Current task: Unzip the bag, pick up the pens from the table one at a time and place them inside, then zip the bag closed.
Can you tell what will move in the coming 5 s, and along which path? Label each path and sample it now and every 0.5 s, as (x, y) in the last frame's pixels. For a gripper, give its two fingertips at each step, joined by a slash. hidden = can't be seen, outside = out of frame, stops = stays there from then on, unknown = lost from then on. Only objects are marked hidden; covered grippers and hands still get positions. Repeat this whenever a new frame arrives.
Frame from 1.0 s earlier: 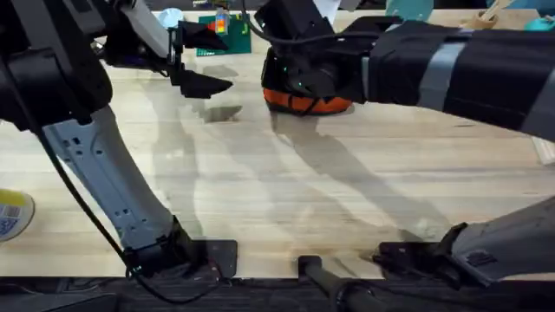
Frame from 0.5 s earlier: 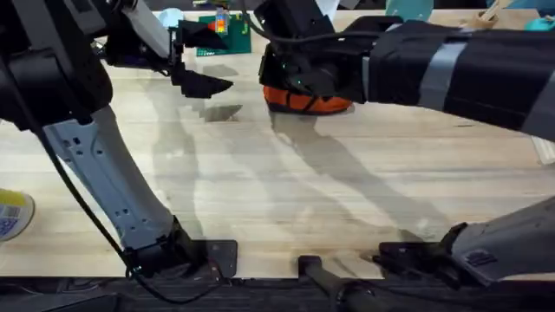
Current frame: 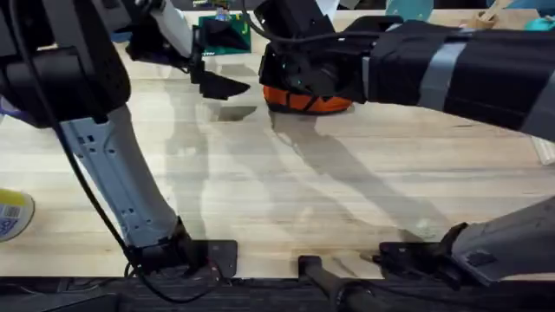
robot's left gripper: (249, 48)/(249, 81) (271, 59)/(266, 93) (279, 64)/(273, 97) (285, 66)/(281, 96) (284, 76)/(282, 84) (283, 80)/(283, 80) stops
robot's right gripper: (275, 72)/(275, 72) (275, 72)/(275, 72) (275, 70)/(275, 70) (275, 70)/(275, 70) (275, 70)/(275, 70) (276, 71)/(276, 71) (294, 73)/(294, 73) (311, 69)/(311, 69) (331, 64)/(331, 64) (355, 67)/(355, 67) (376, 74)/(376, 74)

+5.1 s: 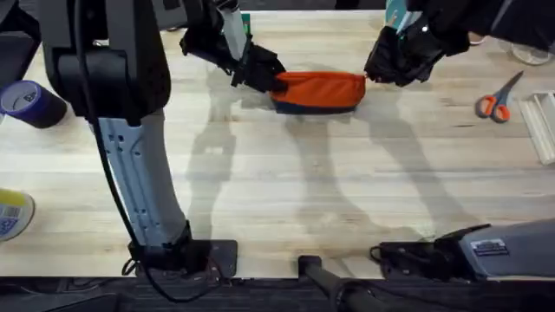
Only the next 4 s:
robot's left gripper: (288, 81)/(288, 81) (290, 81)/(290, 82) (290, 82)/(290, 82) (289, 82)/(289, 82) (286, 82)/(286, 82) (285, 81)/(285, 81) (286, 66)/(282, 95) (281, 61)/(278, 90) (266, 28)/(268, 63)
robot's right gripper: (379, 76)/(379, 76) (386, 83)/(386, 83) (385, 98)/(385, 98) (389, 111)/(389, 111) (397, 109)/(401, 111) (393, 77)/(425, 101) (395, 73)/(427, 98) (394, 64)/(428, 88) (384, 63)/(424, 77)

